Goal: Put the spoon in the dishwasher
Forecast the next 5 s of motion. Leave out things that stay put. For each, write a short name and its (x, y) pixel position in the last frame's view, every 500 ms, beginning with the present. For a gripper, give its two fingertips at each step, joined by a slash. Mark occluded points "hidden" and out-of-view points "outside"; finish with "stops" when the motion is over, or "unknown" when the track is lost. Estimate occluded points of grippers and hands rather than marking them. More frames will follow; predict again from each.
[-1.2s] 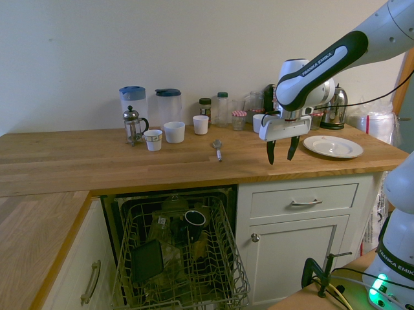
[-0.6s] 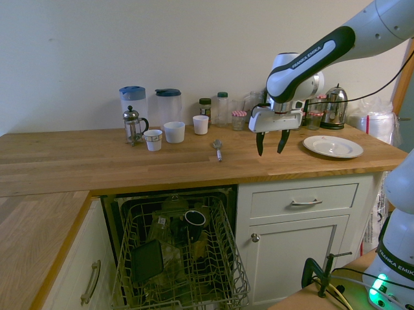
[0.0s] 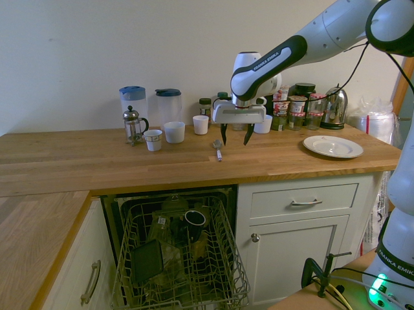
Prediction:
metal spoon with white handle: (218, 150) (218, 150) (218, 150) (218, 150) (218, 150) (219, 150) (220, 150) (219, 150) (219, 138) (218, 158) (217, 182)
robot gripper: (225, 145)/(245, 145) (220, 147)/(239, 148) (214, 149)/(233, 150) (215, 149)/(233, 150) (213, 151)/(232, 152) (215, 151)/(230, 152) (217, 151)/(225, 151) (218, 151)/(221, 151) (218, 137)/(221, 137) (217, 156)/(220, 156) (215, 180)/(218, 180)

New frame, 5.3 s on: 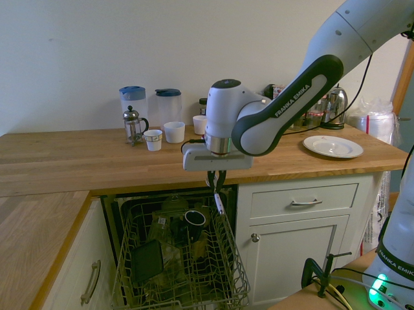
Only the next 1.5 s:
metal spoon with white handle: (217, 196) (209, 237) (210, 258) (210, 266)
robot gripper: (214, 192)/(217, 192) (207, 233)/(210, 233) (207, 254)/(211, 254) (207, 260)/(212, 260)

